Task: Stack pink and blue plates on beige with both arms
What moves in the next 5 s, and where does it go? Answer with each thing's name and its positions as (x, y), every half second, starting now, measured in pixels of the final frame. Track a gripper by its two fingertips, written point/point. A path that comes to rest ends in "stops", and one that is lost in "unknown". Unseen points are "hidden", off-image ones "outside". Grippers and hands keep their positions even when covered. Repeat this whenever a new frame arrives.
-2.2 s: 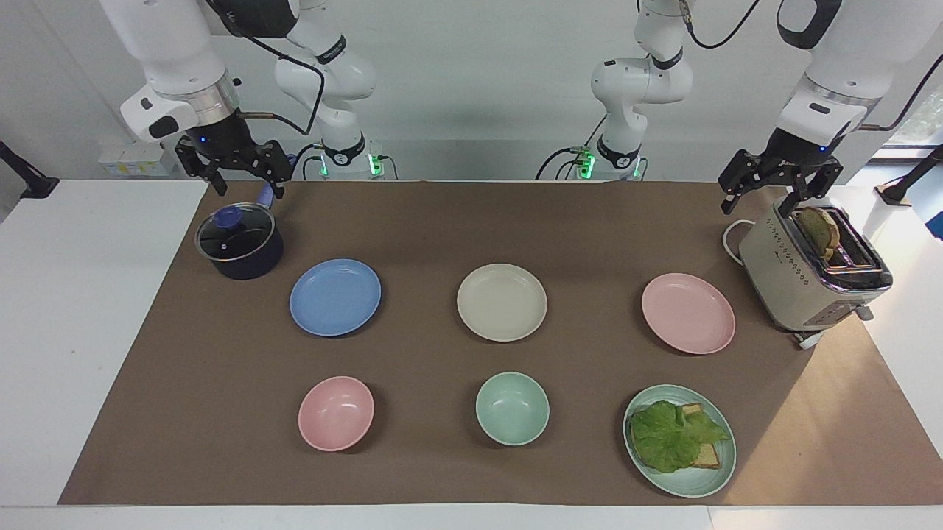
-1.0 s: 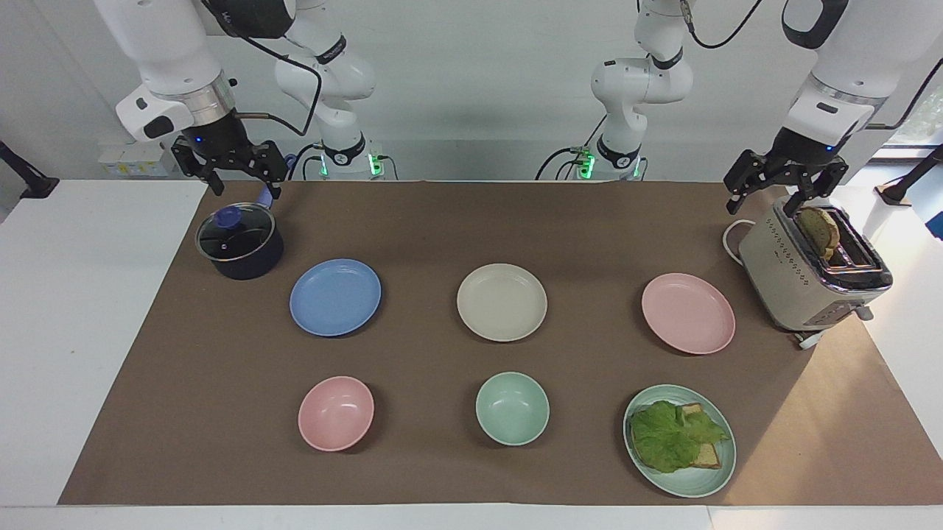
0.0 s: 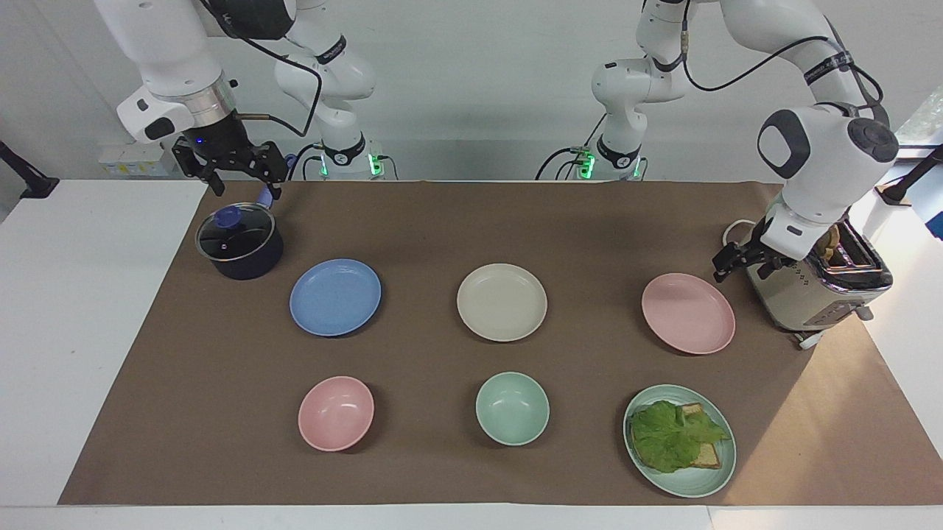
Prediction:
pink plate: (688, 314) (688, 314) (688, 314) (688, 314) (684, 315) (643, 296) (579, 286) (522, 286) (510, 294) (505, 299) (502, 300)
robot's left gripper: (720, 280)/(761, 276) (711, 304)/(748, 298) (704, 301)/(739, 295) (708, 301)/(727, 297) (715, 297)/(717, 297) (696, 283)/(698, 282) (612, 270)/(614, 270) (563, 273)/(565, 272) (546, 283)/(555, 282) (543, 287)/(579, 280) (625, 290)/(664, 285)
robot's right gripper: (223, 192)/(276, 195) (222, 192)/(275, 195) (221, 192)/(274, 195) (222, 192)/(274, 196) (222, 193)/(274, 196) (222, 193)/(274, 196) (222, 193)/(274, 196) (217, 192)/(269, 197) (217, 192)/(269, 196) (216, 206)/(268, 209) (238, 256)/(283, 255)

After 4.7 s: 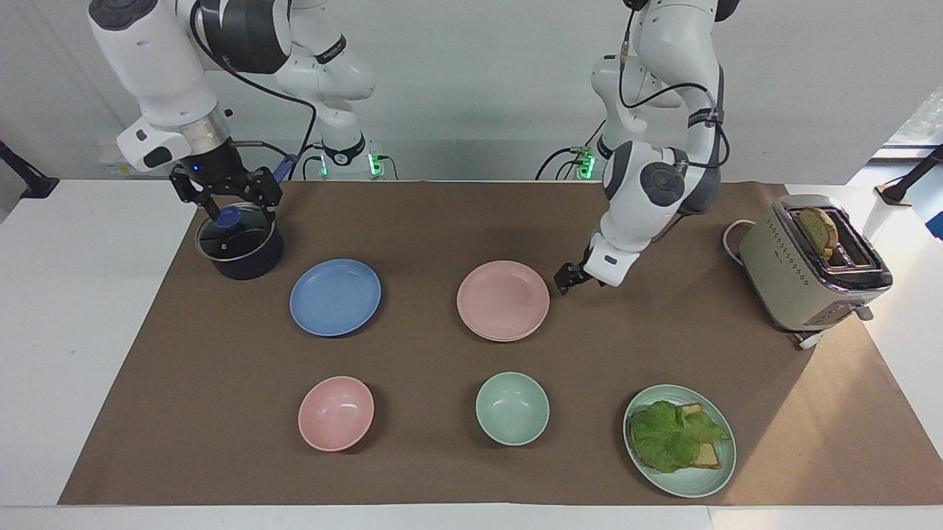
blue plate: (336, 297) (336, 297) (336, 297) (336, 297) (338, 297) (339, 297) (423, 295) (455, 297) (494, 298) (505, 298) (503, 297)
robot's left gripper: (582, 296)/(618, 287) (659, 278)/(701, 276) (704, 252)/(752, 253) (715, 229)/(766, 230) stops
robot's right gripper: (224, 231)/(273, 232) (249, 271)/(291, 270) (265, 285)/(304, 284) (280, 295)/(310, 294) (297, 296)/(299, 296) (293, 295)/(295, 295) (371, 285)/(372, 285) (435, 284)/(437, 285) (462, 287)/(463, 288) stops

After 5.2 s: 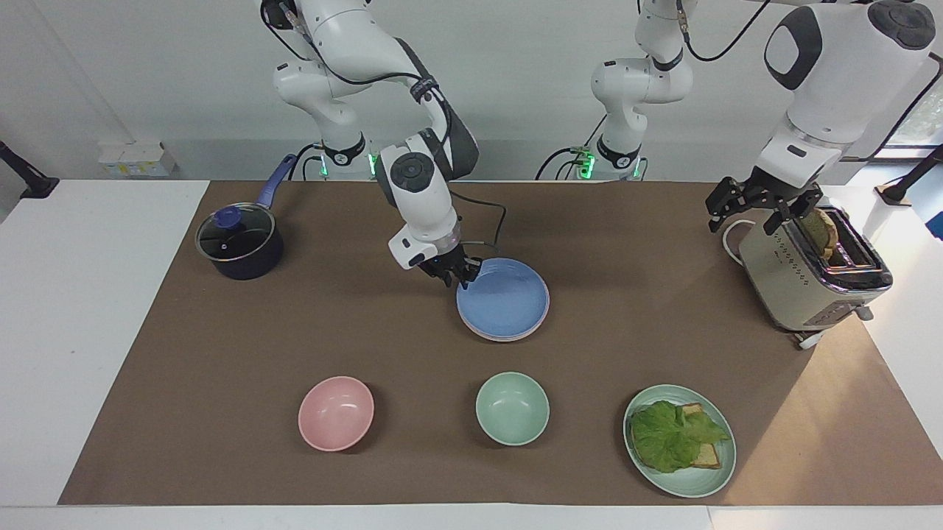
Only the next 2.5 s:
robot's right gripper: (450, 285)/(464, 286) (389, 276)/(429, 283) (271, 254)/(315, 263) (211, 192)/(261, 200) (217, 181)/(270, 189) (221, 182)/(274, 189)

